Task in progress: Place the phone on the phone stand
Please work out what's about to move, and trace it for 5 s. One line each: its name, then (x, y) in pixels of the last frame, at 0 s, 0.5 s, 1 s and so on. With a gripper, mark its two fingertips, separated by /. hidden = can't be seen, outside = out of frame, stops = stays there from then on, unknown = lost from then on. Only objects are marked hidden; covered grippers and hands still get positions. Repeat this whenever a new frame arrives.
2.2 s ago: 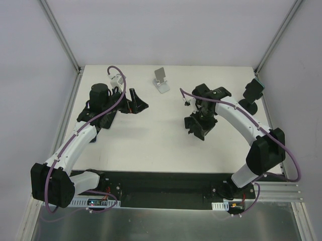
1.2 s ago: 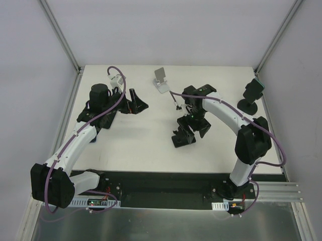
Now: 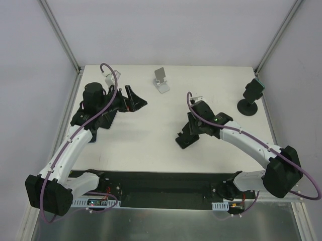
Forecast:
black folding phone stand: (188, 136) (194, 139) (196, 139) (196, 139) (205, 122) (217, 100) (222, 93) stops
robot's left gripper: (135, 101)/(147, 101) (133, 106)/(145, 108) (133, 107)/(145, 109) (133, 107)/(145, 109) (132, 107)/(144, 109) (131, 107)/(143, 109) (129, 107)/(142, 108) (125, 107)/(138, 107) (110, 108)/(126, 105) (107, 109)/(123, 109) (104, 115)/(119, 117)
robot's right gripper: (192, 130)/(199, 128) (201, 130)/(211, 124) (193, 130)/(210, 135) (191, 126)/(206, 133) (195, 126)/(207, 130) (215, 92)/(226, 96) (222, 83)/(231, 88) (219, 82)/(232, 90) (217, 86)/(233, 93) (166, 127)/(182, 121) (179, 147)/(193, 139)

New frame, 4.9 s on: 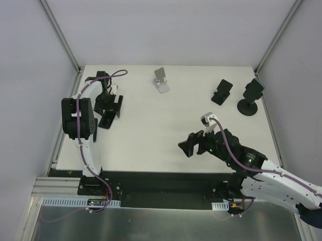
black phone: (108, 117) (108, 117) (109, 117) (120, 121) (147, 131) (163, 137) (169, 139) (173, 139) (174, 134) (169, 130) (166, 128)
robot's left gripper: (104, 115)/(119, 116) (103, 116)/(118, 119) (107, 117)/(114, 118) (114, 120)/(124, 121) (147, 128)/(157, 131) (162, 134)/(171, 139) (168, 134)/(178, 139) (166, 136)/(178, 141) (178, 145)/(178, 146) (171, 139)/(171, 139) (169, 137)/(169, 138)
robot's right gripper: (179, 144)/(193, 136) (185, 157)/(198, 149) (185, 151)/(199, 143) (186, 143)/(201, 140) (177, 131)/(186, 136) (176, 130)/(181, 134) (175, 131)/(177, 133) (177, 132)/(178, 132) (180, 129)/(180, 129) (173, 126)/(182, 125) (166, 120)/(181, 123)

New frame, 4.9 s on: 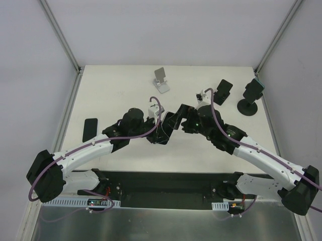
black phone: (167, 129) (166, 128) (166, 128) (167, 128) hidden hidden hidden hidden hidden hidden (226, 84)
robot's left gripper: (169, 137)/(169, 138) (168, 137)/(168, 137) (168, 137)/(168, 137) (159, 126)/(171, 135) (144, 119)/(158, 127) (142, 123)/(156, 131) (142, 122)/(156, 130) (142, 122)/(156, 130) (143, 123)/(157, 130) (139, 127)/(153, 126) (149, 88)/(157, 86)
robot's right gripper: (167, 121)/(181, 123) (162, 119)/(176, 122) (160, 121)/(173, 125) (167, 117)/(179, 120) (222, 79)/(233, 87) (226, 74)/(237, 80) (225, 74)/(236, 80) (224, 79)/(234, 84) (220, 81)/(235, 87) (206, 90)/(224, 95) (185, 131)/(199, 130)

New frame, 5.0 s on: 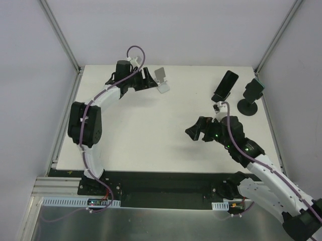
silver phone stand: (161, 80) (161, 80) (161, 82) (170, 110) (178, 138) (175, 140) (175, 140) (175, 139) (179, 127) (196, 85) (195, 84)
robot's left gripper: (149, 87)/(158, 85) (155, 78)/(160, 78) (160, 77)/(160, 77) (165, 105)/(165, 105) (171, 132)/(175, 134) (142, 121)/(155, 124) (123, 123)/(139, 124) (119, 124)/(135, 126) (114, 122)/(131, 126) (114, 123)/(131, 127) (116, 124)/(133, 127)
robot's right gripper: (186, 131)/(200, 130) (192, 133)/(206, 130) (193, 134)/(208, 131) (193, 134)/(209, 132) (185, 136)/(200, 133) (176, 134)/(193, 134) (169, 128)/(187, 130) (170, 129)/(186, 132) (176, 117)/(188, 119) (196, 72)/(206, 78) (196, 74)/(206, 78)

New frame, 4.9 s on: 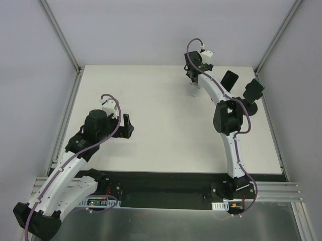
blue-edged phone: hidden hidden (90, 131) (90, 131) (93, 129) (98, 127) (101, 125) (108, 127) (130, 136) (139, 137) (141, 130)
robot's left gripper: (116, 124)/(133, 127) (117, 126)/(133, 126) (89, 132)/(104, 122) (73, 140)/(82, 125) (86, 131)/(97, 119) (93, 130)/(108, 123) (97, 128)/(107, 124) (106, 129)/(116, 125) (127, 140)/(136, 134) (137, 142)/(143, 134) (140, 135)/(144, 126)
robot's right gripper: (195, 74)/(205, 78) (198, 74)/(208, 78) (195, 80)/(210, 84) (167, 117)/(183, 115) (176, 119)/(191, 113) (180, 127)/(195, 120) (183, 129)/(197, 123) (182, 129)/(198, 123) (167, 130)/(181, 126) (147, 140)/(160, 136) (150, 136)/(164, 133)

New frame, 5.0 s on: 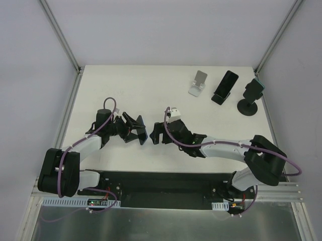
blue-edged phone: (141, 130) (141, 126) (142, 123) (153, 136) (162, 155) (162, 154) (160, 144) (159, 129) (160, 126) stops
robot's left gripper: (140, 134)/(144, 126) (142, 131)/(144, 122) (142, 129)/(143, 119) (144, 131)/(150, 127) (155, 133)/(155, 145) (161, 152)/(160, 157) (158, 149)/(158, 150) (156, 132)/(157, 133) (161, 128)/(161, 129) stops
robot's right gripper: (150, 135)/(164, 132) (139, 137)/(153, 130) (144, 130)/(145, 130) (169, 129)/(169, 129) (170, 156)/(170, 156) (170, 154)/(170, 153) (168, 148)/(175, 135) (166, 129)/(178, 130) (166, 119)/(178, 123) (156, 116)/(170, 121) (157, 117)/(171, 124)

